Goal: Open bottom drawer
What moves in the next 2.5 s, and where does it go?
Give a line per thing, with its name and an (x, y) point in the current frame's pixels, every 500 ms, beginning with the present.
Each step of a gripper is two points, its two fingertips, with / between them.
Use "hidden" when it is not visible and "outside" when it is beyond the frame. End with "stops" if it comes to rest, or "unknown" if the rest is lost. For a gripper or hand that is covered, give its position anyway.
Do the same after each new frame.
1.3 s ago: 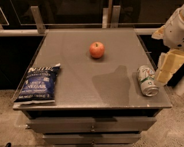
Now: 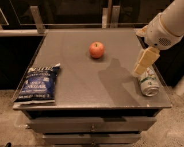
robot gripper: (135, 75)/(137, 34) (122, 70)/(125, 34) (113, 66)/(117, 33) (105, 62)/(109, 33) (99, 61)/(103, 35) (95, 61)/(98, 40)

